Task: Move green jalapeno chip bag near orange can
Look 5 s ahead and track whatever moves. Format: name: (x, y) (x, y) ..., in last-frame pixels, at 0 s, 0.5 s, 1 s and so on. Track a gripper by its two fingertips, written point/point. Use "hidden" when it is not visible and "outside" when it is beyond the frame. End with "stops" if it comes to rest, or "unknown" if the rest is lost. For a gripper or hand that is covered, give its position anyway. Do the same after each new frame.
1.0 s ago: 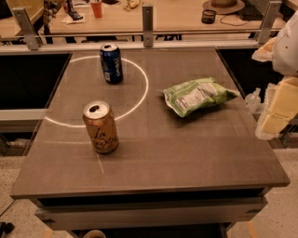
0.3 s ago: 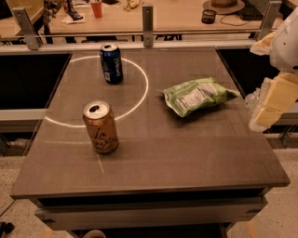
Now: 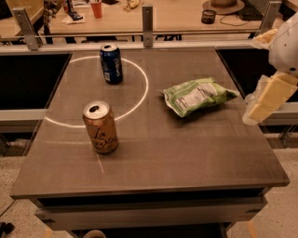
green jalapeno chip bag: (197, 97) (197, 97) (197, 97) (197, 97) (197, 97) (197, 97) (197, 97) (197, 96) (194, 93) (190, 90) (186, 89)
robot gripper with yellow fingers: (248, 121)/(252, 43) (235, 117)/(248, 42) (223, 113)/(241, 46) (216, 113)/(237, 53) (212, 113)/(234, 59) (210, 114)/(231, 63) (207, 116)/(227, 66) (205, 114)/(222, 71) (202, 106)/(211, 80) (204, 98)/(208, 86) (203, 95)/(207, 85)

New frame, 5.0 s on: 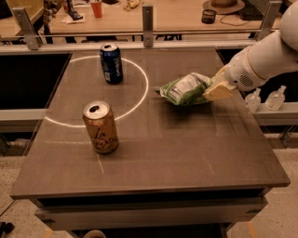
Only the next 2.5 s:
green jalapeno chip bag: (186, 89) (181, 87) (176, 92) (165, 102) (149, 115) (140, 123)
orange LaCroix can: (101, 127) (101, 127) (101, 127) (101, 127) (92, 136) (82, 144)
robot gripper with yellow fingers: (203, 95)/(207, 85) (201, 93)/(204, 82) (196, 97)/(200, 86) (187, 106)/(191, 93) (173, 117)/(177, 102) (165, 124)/(168, 107)

